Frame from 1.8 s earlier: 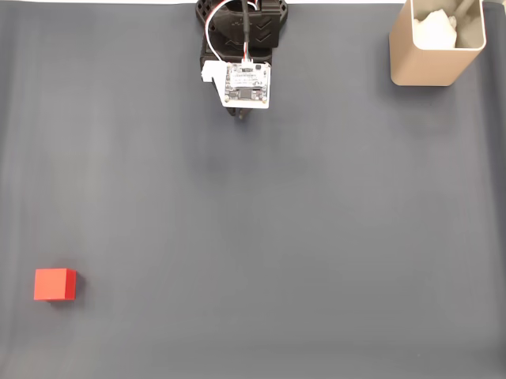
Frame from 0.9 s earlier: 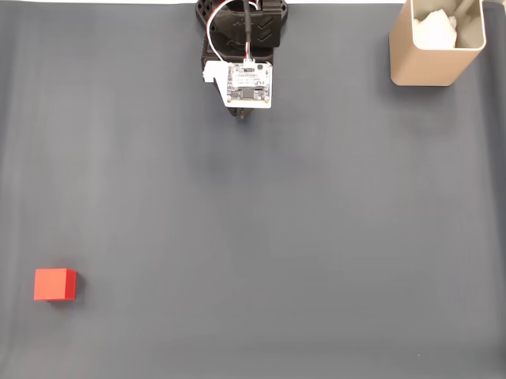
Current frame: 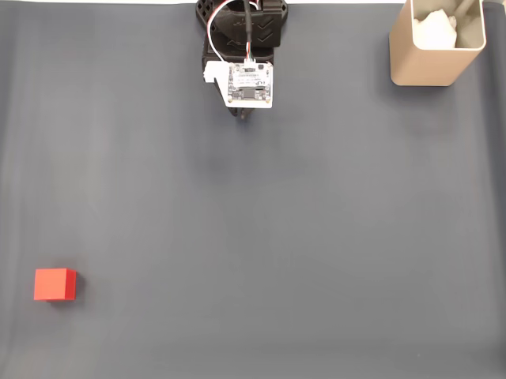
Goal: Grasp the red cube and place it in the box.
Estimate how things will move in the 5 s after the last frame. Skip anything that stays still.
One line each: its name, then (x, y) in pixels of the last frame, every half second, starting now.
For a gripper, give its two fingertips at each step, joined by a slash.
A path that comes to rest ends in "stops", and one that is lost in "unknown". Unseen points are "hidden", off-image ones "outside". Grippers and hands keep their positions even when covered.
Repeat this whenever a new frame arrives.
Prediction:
black robot gripper: (236, 116)/(243, 118) (236, 129)/(243, 132) (236, 152)/(244, 154) (220, 159)/(229, 162) (192, 172)/(201, 176) (146, 194)/(154, 200) (104, 221)/(111, 229) (70, 238)/(80, 250) (56, 248)/(83, 271) (43, 256)/(86, 289) (42, 254)/(90, 289)

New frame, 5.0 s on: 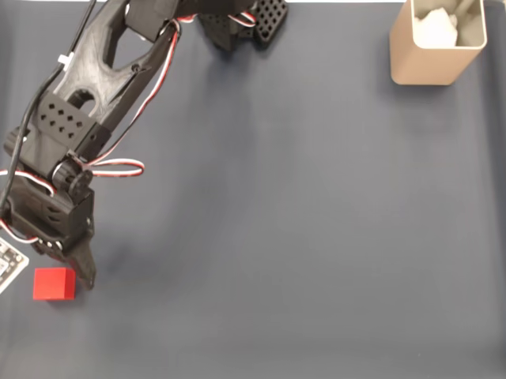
red cube: (55, 284) (55, 284) (55, 284) (55, 284) (55, 288) (55, 296) (54, 301) (54, 302) (57, 302) (63, 301) (68, 299)
black robot gripper: (42, 254)/(90, 289) (44, 264)/(92, 302) (46, 265)/(95, 303) (49, 267)/(99, 303) (51, 271)/(105, 308) (49, 277)/(103, 315) (35, 281)/(87, 318) (23, 288)/(73, 325) (28, 298)/(78, 335) (39, 301)/(89, 338) (46, 296)/(96, 329)

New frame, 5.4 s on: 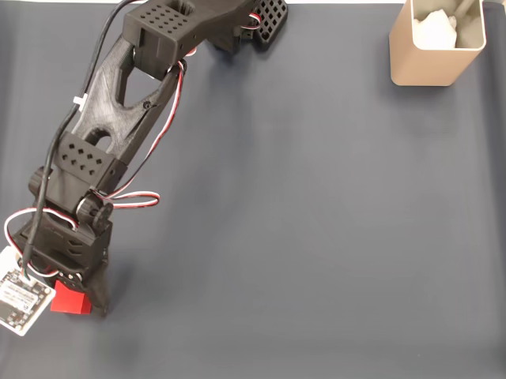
red cube: (72, 298) (71, 298) (71, 298) (70, 298) (70, 298) (70, 298) (70, 298) (68, 297) (78, 286) (122, 264) (192, 228)
black robot gripper: (53, 289)/(104, 316) (49, 287)/(95, 319) (48, 286)/(88, 315) (47, 287)/(87, 318) (48, 288)/(89, 320) (50, 289)/(89, 317) (52, 290)/(89, 315) (53, 292)/(85, 314) (63, 283)/(94, 302) (107, 264)/(140, 279) (175, 233)/(211, 240)

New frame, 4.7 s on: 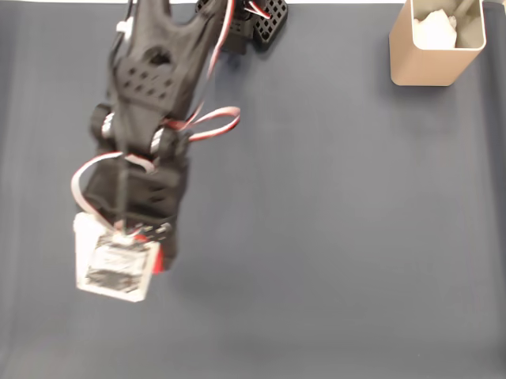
red cube: (146, 253) (222, 212) (296, 171) (351, 135) (400, 100) (432, 66) (450, 34) (455, 23) (459, 7) (449, 1) (450, 5)
black robot gripper: (131, 255)/(165, 268) (205, 218)/(241, 222) (277, 182)/(318, 174) (338, 148)/(376, 129) (392, 115)/(420, 87) (431, 78)/(447, 49) (451, 47)/(461, 17) (457, 36)/(466, 7) (462, 21)/(467, 1) (454, 10)/(456, 0) (456, 16)/(457, 0)

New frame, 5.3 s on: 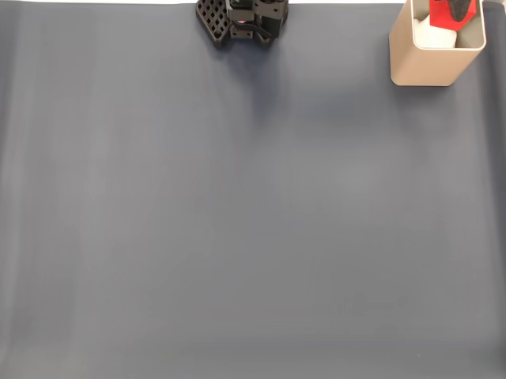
red cube: (453, 9) (460, 6) (467, 3) (470, 4) (451, 21) (425, 42) stops
black robot gripper: (459, 21)/(460, 0) (465, 18)/(467, 0) (472, 14)/(474, 0) (479, 11)/(481, 0) (487, 8)/(488, 0) (492, 8)/(491, 0) (490, 16)/(492, 0) (480, 52)/(487, 31) (398, 123)/(408, 111) (308, 181)/(318, 178) (244, 179)/(255, 180)

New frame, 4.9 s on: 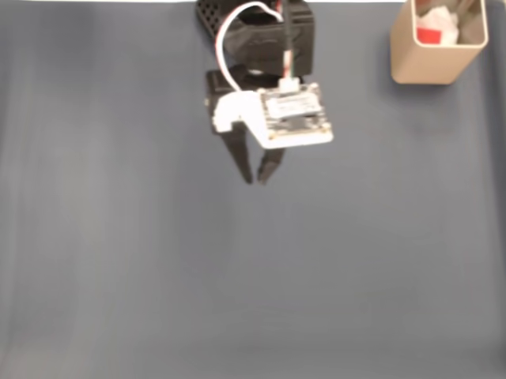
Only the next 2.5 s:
black robot gripper: (251, 183)/(262, 184) (219, 163)/(230, 166) (225, 144)/(235, 146) (238, 135)/(247, 137) (242, 133)/(251, 135) (241, 121)/(249, 123)

